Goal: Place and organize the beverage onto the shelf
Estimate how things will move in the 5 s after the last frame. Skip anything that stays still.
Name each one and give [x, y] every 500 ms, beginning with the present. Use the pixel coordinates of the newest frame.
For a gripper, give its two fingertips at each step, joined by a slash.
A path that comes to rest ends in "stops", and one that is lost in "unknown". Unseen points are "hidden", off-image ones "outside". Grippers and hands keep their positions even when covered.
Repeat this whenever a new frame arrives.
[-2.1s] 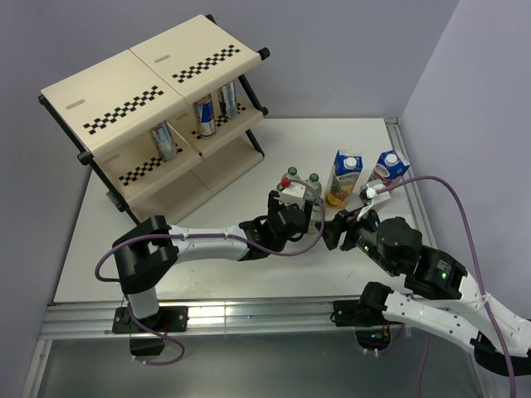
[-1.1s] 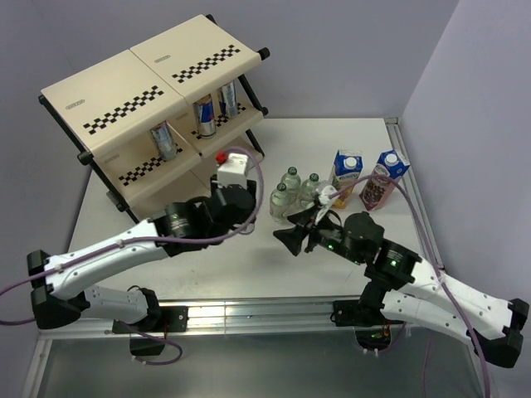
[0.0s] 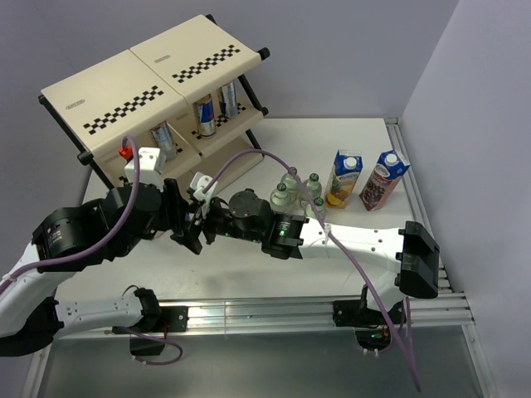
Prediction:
blue and silver Red Bull can: [179, 219] [178, 218] [175, 217] [172, 216] [166, 188] [159, 168] [145, 164] [132, 160] [129, 158] stops
robot's left gripper: [166, 202]/[187, 204] [166, 200]/[186, 203] [151, 192]/[188, 195] [143, 177]/[182, 174] [118, 170]/[155, 158] [85, 173]/[117, 154] [67, 182]/[97, 158] [67, 181]/[97, 157] [65, 178]/[95, 154] [68, 176]/[97, 153] [71, 174]/[100, 151]
robot's right gripper: [171, 235]/[185, 209] [173, 228]/[182, 211] [167, 226]/[175, 207] [164, 225]/[174, 208] [160, 191]/[172, 176] [155, 182]/[167, 167] [138, 176]/[150, 162] [130, 172]/[142, 158] [125, 168]/[138, 154] [126, 168]/[139, 155] [132, 181]/[150, 163]

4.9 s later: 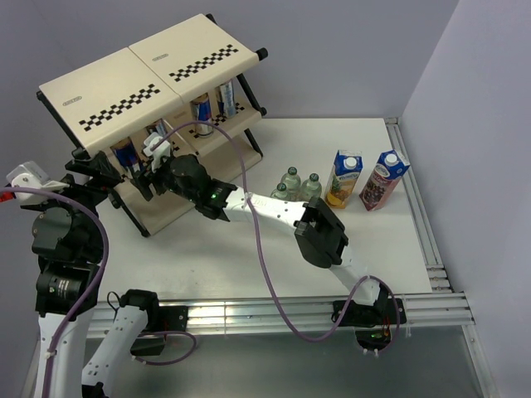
clear glass bottle with green cap: [280, 202] [280, 202] [280, 202] [280, 202] [280, 202] hidden hidden [265, 204] [237, 208] [223, 217] [221, 219]
robot's left gripper: [71, 174]/[101, 151] [71, 174]/[101, 151] [91, 168]/[123, 154] [182, 180]/[209, 179] [251, 202]/[281, 208] [270, 186]/[293, 190] [275, 184]/[286, 185] [259, 189]/[267, 190] [229, 181]/[238, 182] [223, 190]/[232, 193] [221, 191]/[230, 194]
robot's right gripper: [131, 181]/[149, 162] [140, 189]/[160, 166] [185, 183]/[211, 164] [274, 199]/[305, 192] [316, 206]/[346, 204] [324, 208]/[353, 205] [318, 211]/[346, 206] [304, 213]/[333, 207] [259, 229]/[280, 209] [217, 218]/[233, 196] [213, 226]/[224, 205]

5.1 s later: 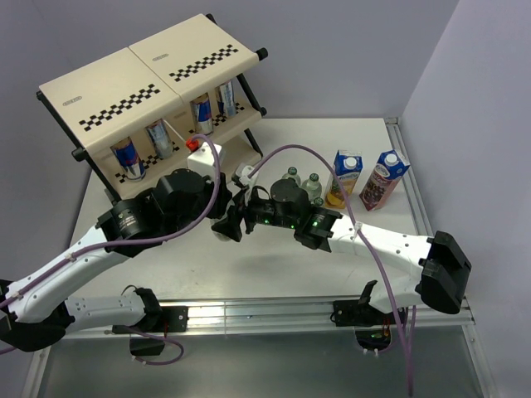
clear glass bottle with green cap: [221, 219] [218, 219] [215, 206] [226, 188] [206, 185] [189, 190] [179, 195] [169, 197] [160, 198] [157, 201] [156, 201]
robot's left gripper: [221, 191]/[230, 194] [207, 179]/[239, 189] [153, 159]/[191, 151] [132, 175]/[171, 168] [120, 177]/[158, 168] [122, 177]/[160, 167] [119, 176]/[157, 166] stops
robot's right gripper: [213, 225]/[223, 206] [210, 229]/[218, 208] [206, 216]/[218, 198] [217, 193]/[233, 180] [193, 186]/[208, 173] [179, 202]/[193, 188] [165, 203]/[179, 188] [158, 202]/[172, 188] [148, 203]/[162, 189] [143, 212]/[154, 195] [141, 213]/[152, 195]

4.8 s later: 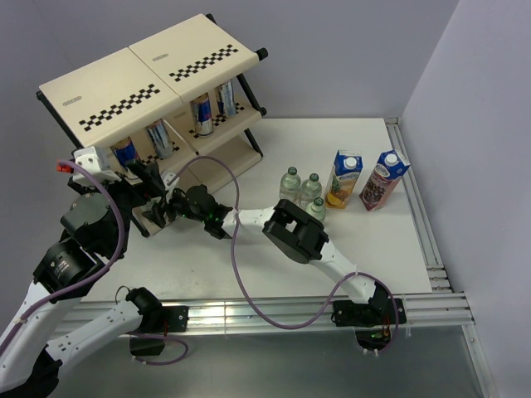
clear glass bottle with green cap: [156, 201] [156, 201] [155, 198] [155, 198] [155, 199] [154, 200] [155, 203] [161, 206] [171, 210] [187, 220] [197, 223]
robot's left gripper: [119, 173]/[155, 163] [119, 173]/[155, 163] [121, 173]/[156, 163] [116, 172]/[151, 163] [114, 174]/[149, 164] [114, 175]/[149, 165] [112, 176]/[147, 167] [122, 184]/[155, 174] [141, 199]/[169, 188] [165, 197]/[165, 197] [178, 200]/[178, 200]
robot's right gripper: [143, 213]/[153, 196] [144, 212]/[154, 195] [145, 207]/[155, 190] [145, 209]/[155, 191] [144, 209]/[154, 192] [144, 212]/[153, 194] [146, 215]/[154, 197] [147, 213]/[155, 195] [158, 218]/[166, 200] [181, 231]/[190, 213] [189, 234]/[197, 216]

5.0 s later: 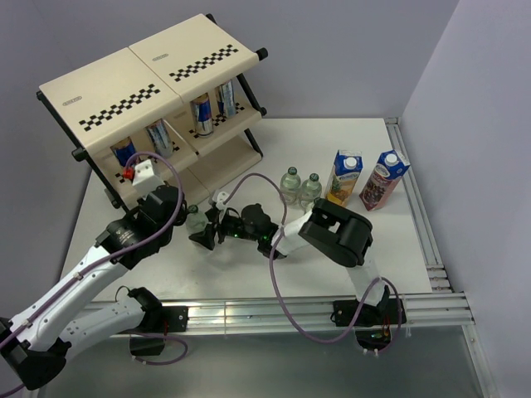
clear glass bottle with green cap: [197, 224] [189, 213] [181, 202] [174, 196] [167, 196] [163, 195] [163, 189] [174, 184] [182, 177] stops
robot's left gripper: [177, 200]/[177, 200] [190, 200]/[190, 200] [176, 198]/[180, 196] [108, 199]/[131, 180] [103, 201]/[128, 183] [102, 200]/[127, 183] [100, 201]/[124, 184] [91, 202]/[115, 185] [87, 201]/[111, 185] [84, 202]/[109, 186] [83, 203]/[108, 188]
robot's right gripper: [189, 235]/[197, 217] [186, 232]/[193, 214] [176, 222]/[183, 203] [163, 207]/[171, 190] [154, 204]/[163, 186] [153, 204]/[162, 187] [153, 197]/[164, 181] [166, 193]/[178, 177] [175, 184]/[189, 170] stops

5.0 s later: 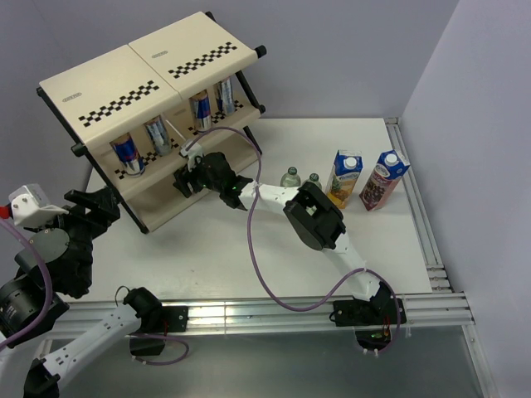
robot's left gripper: [83, 203]/[108, 188] [81, 204]/[106, 189] [80, 204]/[105, 189] [80, 203]/[104, 188] [80, 203]/[104, 188] [74, 206]/[97, 191] [70, 209]/[93, 193] [67, 210]/[89, 194] [64, 212]/[87, 196] stops
robot's right gripper: [175, 184]/[188, 170] [175, 184]/[188, 170] [175, 185]/[188, 170] [175, 185]/[187, 171] [175, 182]/[188, 169] [177, 177]/[192, 166] [177, 175]/[192, 165] stops

